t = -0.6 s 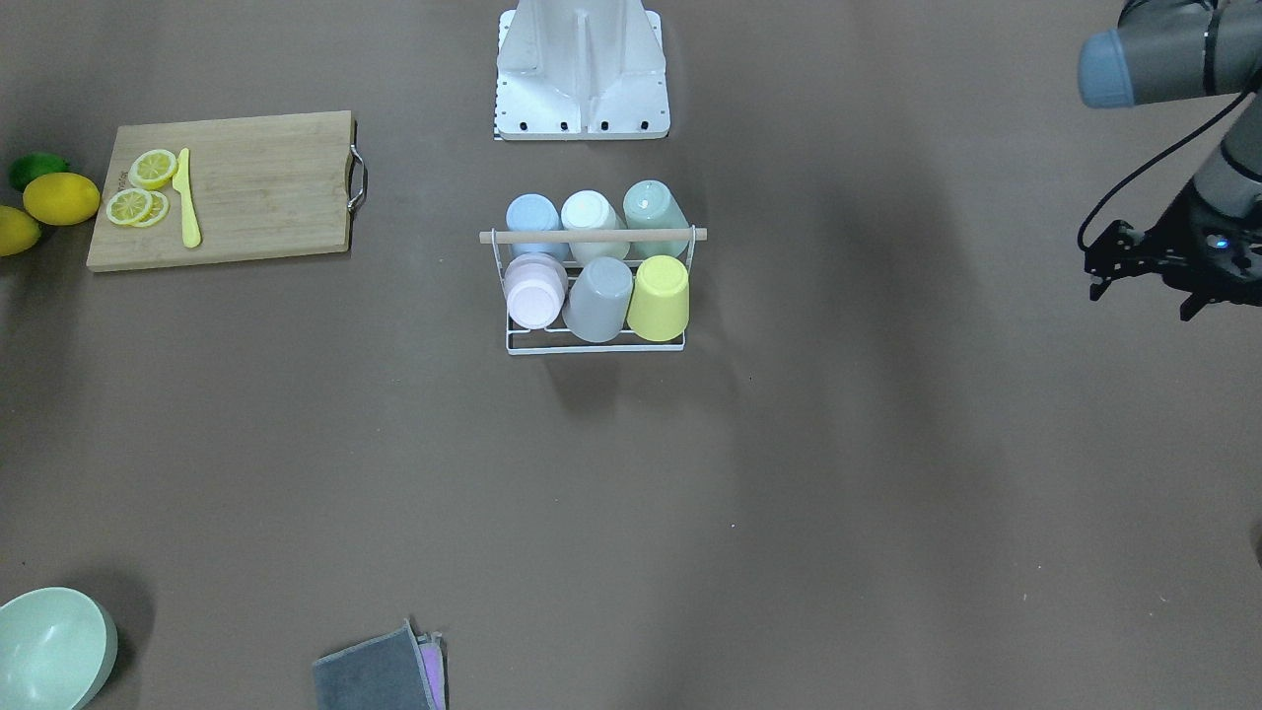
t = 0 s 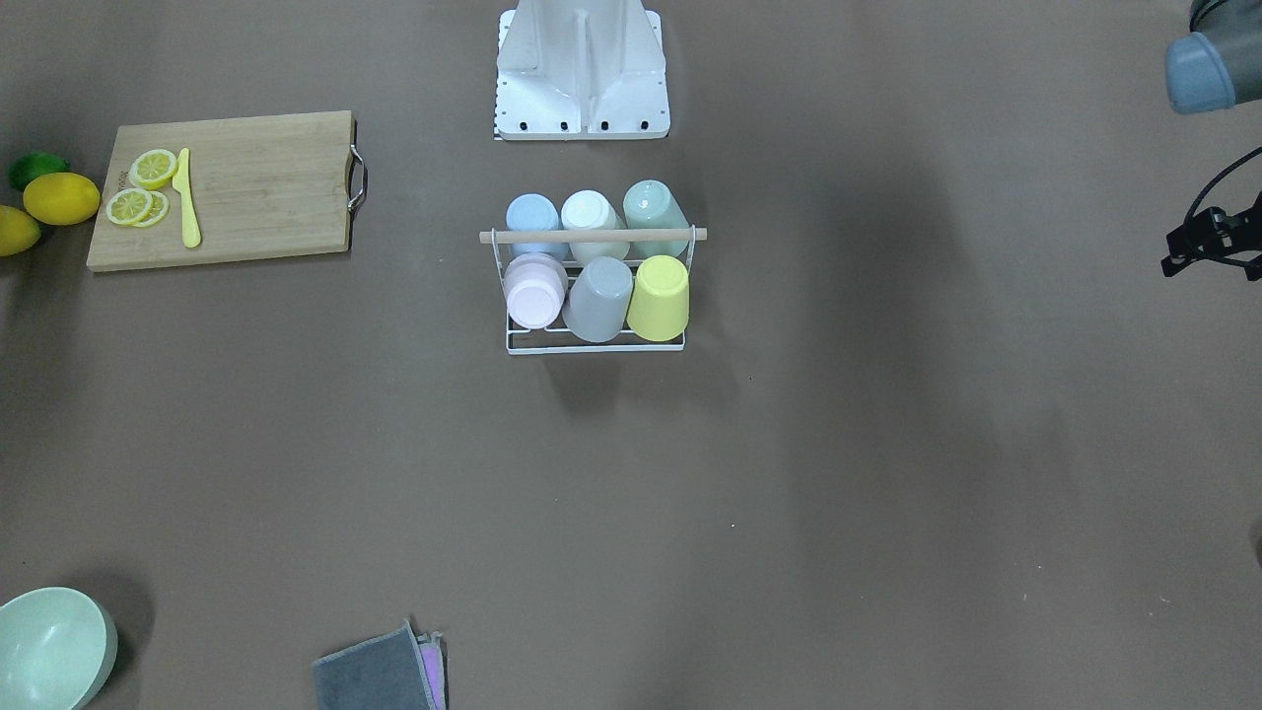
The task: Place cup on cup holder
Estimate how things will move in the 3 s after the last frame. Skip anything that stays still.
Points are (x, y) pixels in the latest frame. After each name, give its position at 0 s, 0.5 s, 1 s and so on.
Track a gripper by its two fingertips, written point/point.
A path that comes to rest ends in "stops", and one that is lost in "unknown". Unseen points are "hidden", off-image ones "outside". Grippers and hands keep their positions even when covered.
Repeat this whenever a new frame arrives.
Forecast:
robot's left gripper: (1244, 275)/(1167, 271) outside/(1211, 239) outside/(1243, 219) outside outside stops

